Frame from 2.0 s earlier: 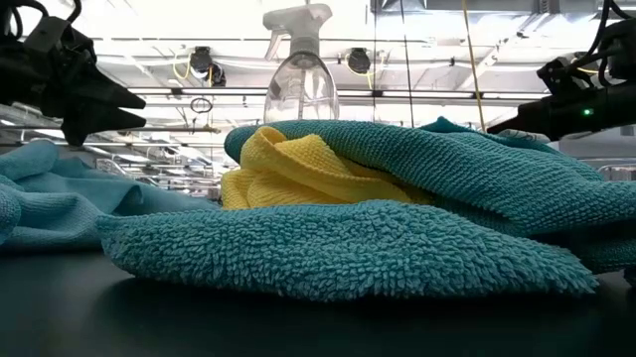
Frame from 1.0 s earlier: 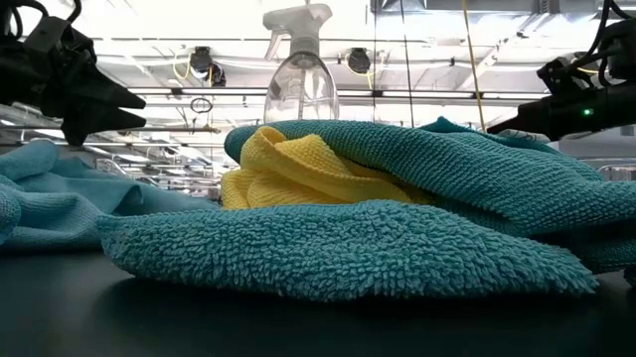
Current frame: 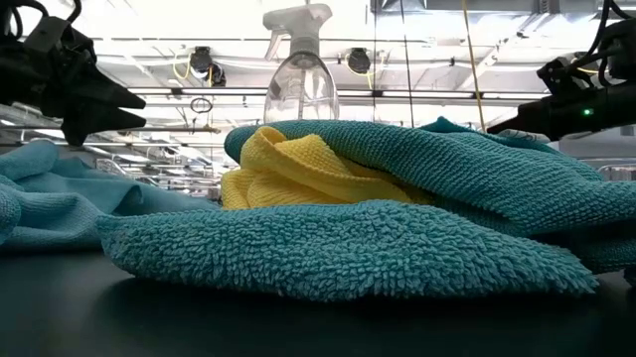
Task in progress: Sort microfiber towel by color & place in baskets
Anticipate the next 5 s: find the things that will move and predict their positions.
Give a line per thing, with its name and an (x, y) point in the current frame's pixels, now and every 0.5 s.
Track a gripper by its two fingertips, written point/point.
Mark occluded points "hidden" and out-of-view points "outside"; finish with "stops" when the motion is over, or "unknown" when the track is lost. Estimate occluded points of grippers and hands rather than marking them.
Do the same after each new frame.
robot's right gripper: (487, 131)/(494, 129) (487, 131)/(494, 129) (486, 122)/(494, 123) (506, 41)/(511, 52) (484, 6)/(490, 14) (447, 32)/(455, 36) (442, 80)/(446, 79) (460, 134)/(457, 132) (463, 164)/(458, 159) (462, 190)/(458, 185) (455, 197)/(453, 191)

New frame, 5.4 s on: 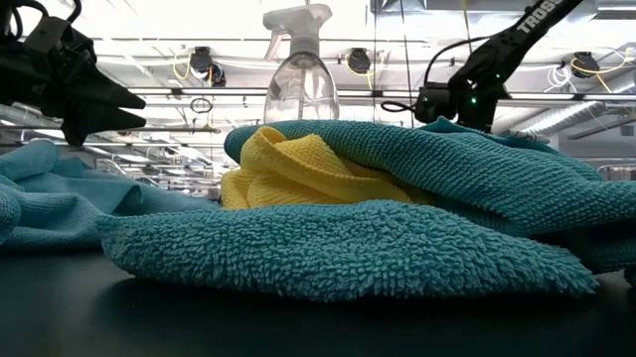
robot's left gripper: (146, 121)/(144, 104) (146, 121)/(144, 104) (148, 112)/(146, 96) (150, 109)/(148, 92) (154, 88)/(151, 70) (153, 91)/(152, 73) (152, 98)/(153, 83) (151, 99)/(154, 86) (149, 101)/(154, 89) (148, 99)/(154, 87) (156, 43)/(157, 31)
robot's right gripper: (454, 211)/(453, 205) (457, 224)/(457, 223) (431, 202)/(431, 202) (399, 161)/(399, 161) (421, 132)/(421, 132) (488, 184)/(487, 183) (494, 211)/(491, 208) (478, 199)/(476, 197) (486, 202)/(483, 201) (481, 184)/(481, 184) (433, 101)/(433, 101)

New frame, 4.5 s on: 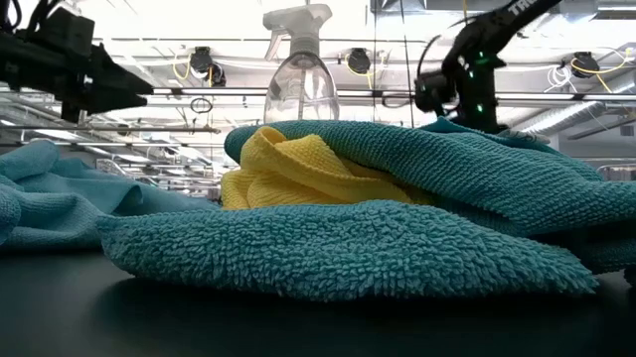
dark teal microfiber towel: hidden hidden (389, 84) (367, 54) (354, 37) (359, 46) (349, 50) (340, 54) (279, 89) (198, 141) (175, 177)
robot's left gripper: (148, 99)/(154, 87) (156, 43)/(157, 31) (183, 25)/(188, 10) (251, 17)/(261, 4) (321, 26)/(327, 9) (345, 4)/outside (350, 16)/outside (348, 15)/(347, 12) (298, 61)/(298, 61) (225, 136)/(224, 136) (194, 176)/(194, 177)
robot's right gripper: (481, 184)/(481, 184) (433, 101)/(433, 101) (389, 32)/(389, 32) outside outside outside outside outside (378, 55)/(373, 54) (399, 67)/(393, 69) (402, 66)/(395, 69)

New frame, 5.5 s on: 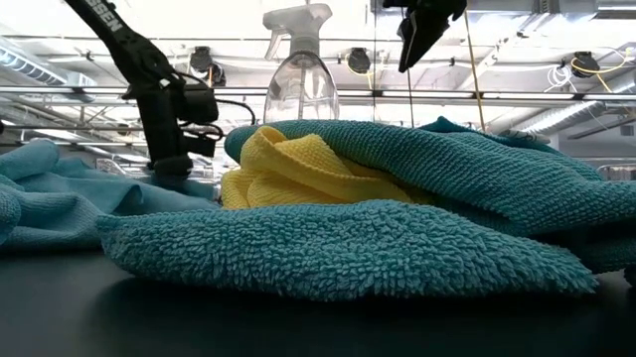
robot's left gripper: (181, 205)/(182, 207) (183, 193)/(187, 197) (202, 158)/(208, 157) (217, 80)/(218, 70) (212, 32)/(200, 11) (209, 35)/(194, 13) (182, 73)/(164, 56) (155, 107)/(132, 93) (129, 146)/(98, 135) (120, 168)/(83, 162) (116, 188)/(83, 185)
robot's right gripper: (409, 67)/(402, 72) (414, 68)/(407, 74) (416, 69)/(408, 74) (415, 69)/(407, 74) (415, 68)/(407, 74) (415, 66)/(406, 73) (429, 68)/(421, 77) (432, 69)/(423, 77) (429, 68)/(420, 77) stops

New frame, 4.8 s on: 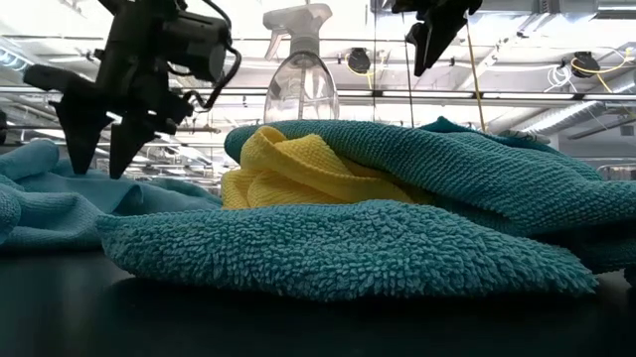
light blue microfiber towel: (81, 188) (84, 190) (87, 190) (127, 165) (184, 115) (198, 104) (182, 129) (181, 163) (186, 184) (191, 190) (192, 190)
robot's left gripper: (114, 178)/(80, 173) (119, 200)/(90, 200) (103, 200)/(101, 200) (149, 139)/(149, 139) (191, 82)/(191, 82) (201, 71)/(201, 71) (187, 98)/(187, 98) (188, 129)/(188, 129) (199, 168)/(199, 168) (214, 196)/(213, 197) (222, 196)/(218, 199)
robot's right gripper: (427, 68)/(418, 76) (427, 68)/(418, 76) (423, 67)/(415, 75) (423, 67)/(415, 75) (423, 67)/(415, 75) (422, 67)/(414, 75) (422, 67)/(414, 75) (420, 67)/(413, 75) (419, 66)/(412, 74) (425, 81)/(416, 90) (427, 93)/(416, 101)

